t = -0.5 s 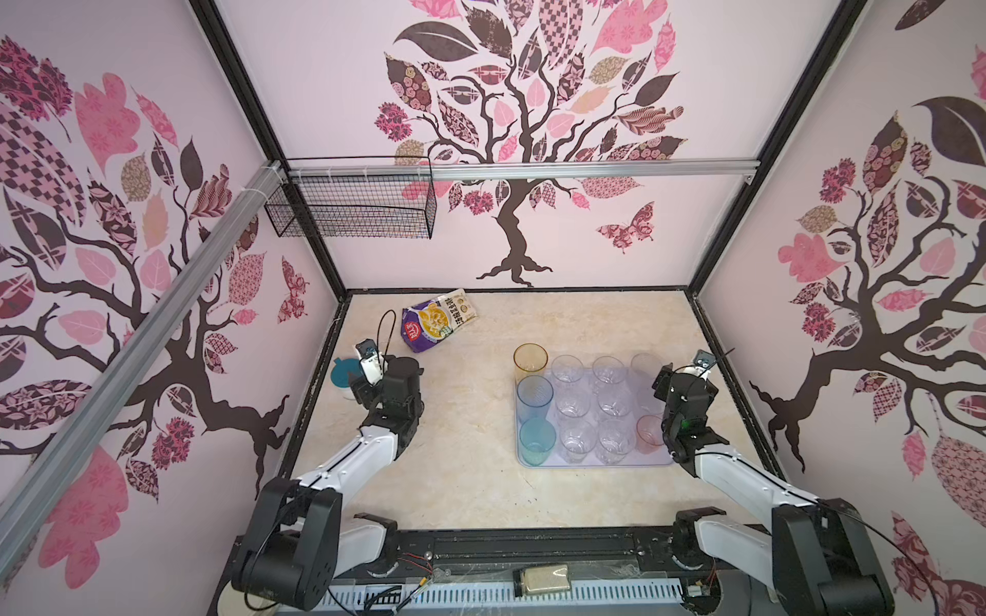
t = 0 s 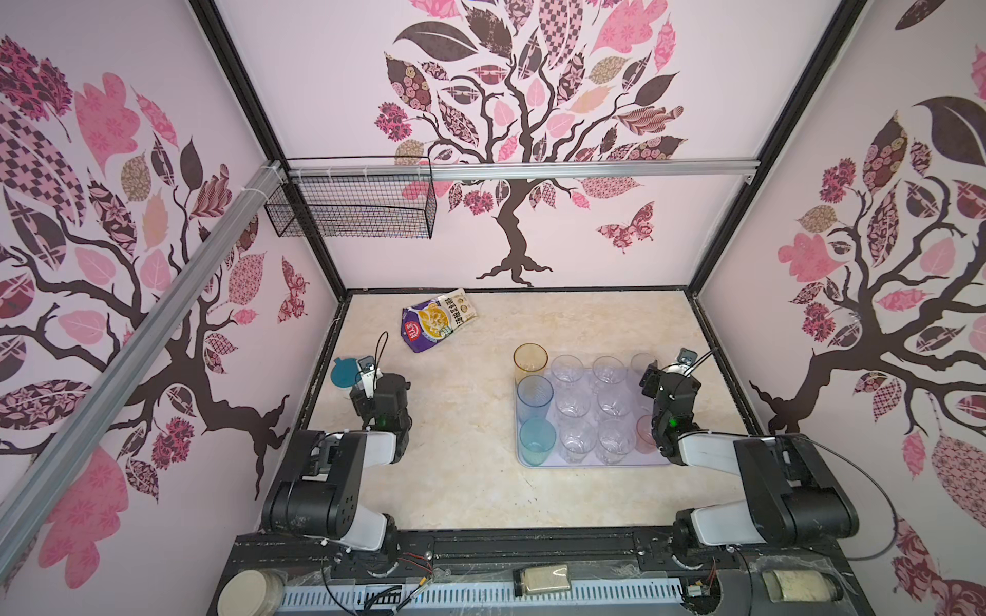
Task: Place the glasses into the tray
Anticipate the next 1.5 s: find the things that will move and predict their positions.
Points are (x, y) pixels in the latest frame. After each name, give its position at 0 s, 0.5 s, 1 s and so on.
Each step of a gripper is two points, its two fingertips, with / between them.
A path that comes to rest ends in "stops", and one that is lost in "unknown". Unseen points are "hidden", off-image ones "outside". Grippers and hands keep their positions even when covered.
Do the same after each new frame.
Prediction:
robot's left gripper: (355, 386)/(379, 375) (364, 375)/(400, 364) stops

